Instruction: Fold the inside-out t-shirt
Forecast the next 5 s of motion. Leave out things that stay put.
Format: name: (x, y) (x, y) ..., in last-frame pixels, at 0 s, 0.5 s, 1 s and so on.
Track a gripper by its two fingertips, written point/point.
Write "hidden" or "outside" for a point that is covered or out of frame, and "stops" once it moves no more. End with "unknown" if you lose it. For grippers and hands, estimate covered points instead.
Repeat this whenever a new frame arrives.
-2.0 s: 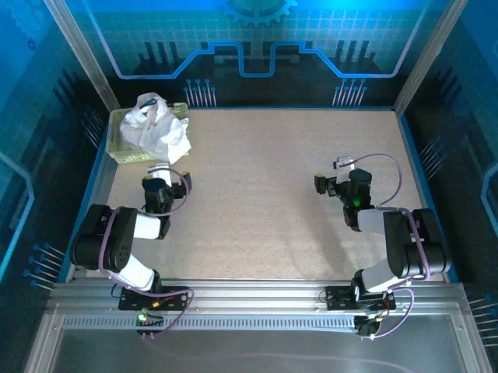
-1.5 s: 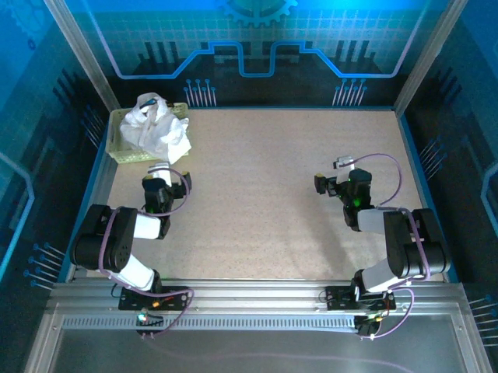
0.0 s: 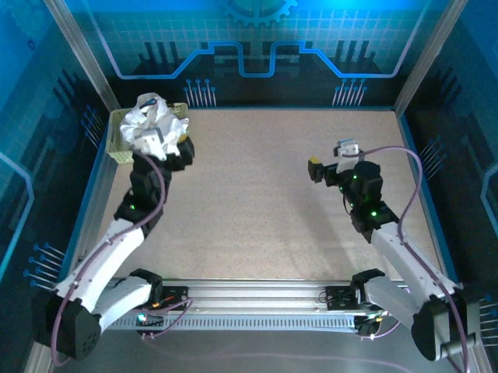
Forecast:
white t-shirt: (155, 130) (155, 130) (155, 130) (155, 130) (154, 128) (151, 121) (153, 105) (212, 111) (274, 194) (273, 207) (273, 208)
robot's left gripper: (152, 142)/(183, 137) (129, 133)/(156, 116) (140, 135)/(162, 121) (149, 144)/(169, 130) (151, 141)/(157, 136) (136, 105)/(137, 104) (128, 57)/(129, 56) (186, 26)/(187, 26) (256, 143)/(259, 143) (224, 191)/(238, 188) (191, 190)/(207, 179)
robot's right gripper: (314, 157)/(344, 150) (336, 155)/(361, 162) (330, 157)/(355, 164) (327, 159)/(352, 166) (327, 160)/(352, 167) (326, 161)/(350, 169) (326, 161)/(351, 170) (325, 162)/(350, 170) (325, 164)/(350, 172) (277, 177)/(303, 179) (241, 173)/(264, 170)

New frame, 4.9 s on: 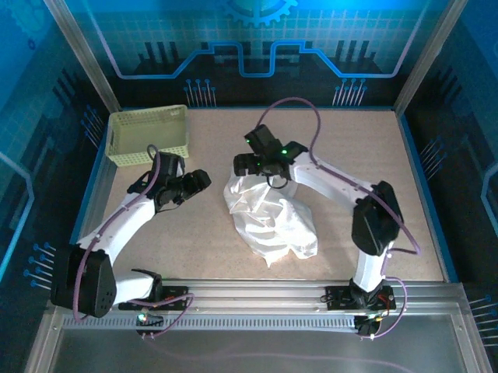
white t-shirt: (272, 207) (276, 208) (281, 209) (290, 211) (291, 212) (243, 151) (263, 184) (274, 203) (274, 203) (273, 203) (269, 202)
robot's left gripper: (192, 191)/(207, 181) (192, 190)/(209, 178) (220, 172)/(240, 163) (240, 174)/(260, 170) (263, 186)/(266, 186) (220, 122)/(221, 122) (248, 217)/(259, 217) (233, 175)/(255, 171) (236, 197)/(258, 196) (238, 200)/(240, 200) (221, 185)/(222, 185)
robot's right gripper: (241, 167)/(268, 165) (269, 183)/(270, 183) (344, 195)/(344, 195) (344, 214)/(344, 214) (338, 210)/(339, 211) (318, 145)/(319, 145) (338, 191)/(339, 191) (338, 189)/(350, 193) (333, 195)/(352, 200) (331, 201)/(346, 205) (350, 198)/(351, 198)

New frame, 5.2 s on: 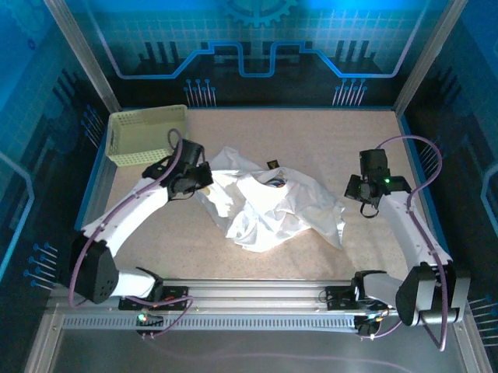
white t-shirt: (268, 200) (266, 200) (266, 200) (265, 199) (265, 198) (265, 197) (265, 197) (262, 184) (270, 155) (277, 191) (271, 210)
robot's left gripper: (206, 178)/(206, 178) (199, 184)/(199, 184) (185, 177)/(185, 177) (170, 155)/(170, 155) (190, 183)/(190, 183) (190, 180)/(190, 179) (190, 181)/(191, 181) (179, 150)/(180, 150) (134, 106)/(134, 105) (131, 94)/(131, 94) (200, 129)/(200, 129)
robot's right gripper: (358, 191)/(359, 191) (320, 200)/(337, 202) (343, 190)/(344, 190) (362, 167)/(363, 167) (336, 190)/(353, 192) (311, 196)/(329, 194) (319, 201)/(326, 202) (348, 159)/(349, 159) (405, 118)/(406, 118) (439, 113)/(440, 112) (353, 124)/(354, 124)

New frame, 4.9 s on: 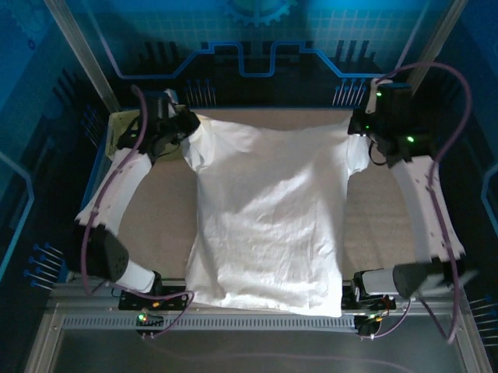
white t-shirt: (270, 213) (273, 199) (274, 196) (274, 196) (280, 188) (283, 181) stops
robot's left gripper: (196, 120)/(196, 120) (200, 132)/(212, 124) (192, 133)/(213, 124) (210, 202)/(230, 196) (221, 203)/(241, 195) (229, 192)/(252, 186) (262, 224)/(284, 243) (273, 229)/(289, 251) (275, 230)/(286, 246) (275, 225)/(284, 237) (275, 227)/(281, 236)
robot's right gripper: (360, 115)/(361, 115) (336, 114)/(352, 116) (334, 131)/(356, 136) (309, 206)/(329, 212) (322, 190)/(339, 200) (332, 166)/(350, 176) (328, 210)/(348, 218) (332, 222)/(351, 233) (331, 222)/(351, 233) (330, 222)/(350, 233) (327, 224)/(347, 234)

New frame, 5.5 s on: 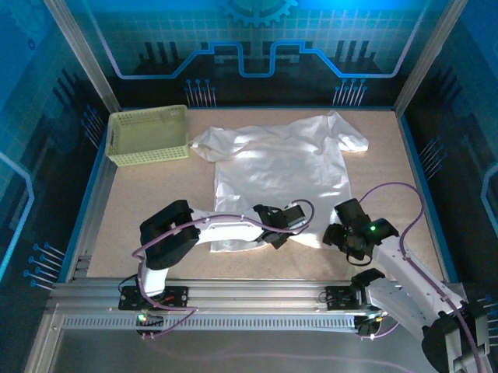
robot's left gripper: (272, 224)/(279, 233) (269, 225)/(276, 233) (269, 226)/(277, 234) (270, 225)/(279, 235) (271, 225)/(279, 235) (269, 226)/(278, 235) (269, 225)/(279, 235) (285, 214)/(302, 234) (298, 218)/(316, 241) (287, 220)/(300, 234) (280, 213)/(280, 213)
robot's right gripper: (330, 238)/(350, 248) (328, 240)/(347, 253) (333, 230)/(344, 237) (338, 235)/(346, 239) (337, 243)/(347, 251) (340, 238)/(349, 245) (344, 238)/(347, 240) (352, 220)/(352, 221) (351, 219)/(352, 220) (353, 217)/(354, 217) (357, 216)/(357, 216)

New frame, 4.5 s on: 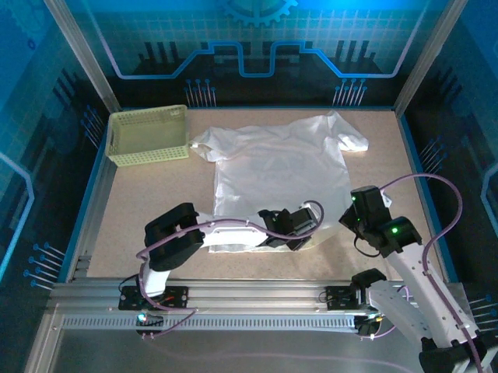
white t-shirt: (282, 180) (282, 180) (284, 180) (284, 180) (284, 180) (284, 182) (285, 183) (286, 185) (293, 186) (291, 183) (282, 180)
robot's left gripper: (287, 220)/(301, 235) (279, 213)/(280, 214) (290, 200)/(291, 200) (288, 196)/(289, 197) (288, 194)/(289, 194) (290, 191)/(290, 191) (292, 191)/(292, 192) (310, 193)/(311, 193) (329, 189)/(329, 189) (337, 189)/(338, 189) (316, 172)/(317, 172)
robot's right gripper: (353, 217)/(354, 217) (357, 216)/(358, 216) (318, 210)/(330, 211) (284, 243)/(295, 238) (282, 238)/(295, 233) (275, 228)/(289, 223) (286, 207)/(301, 205) (282, 192)/(298, 192) (282, 180)/(300, 184) (272, 168)/(290, 174) (269, 167)/(288, 176)

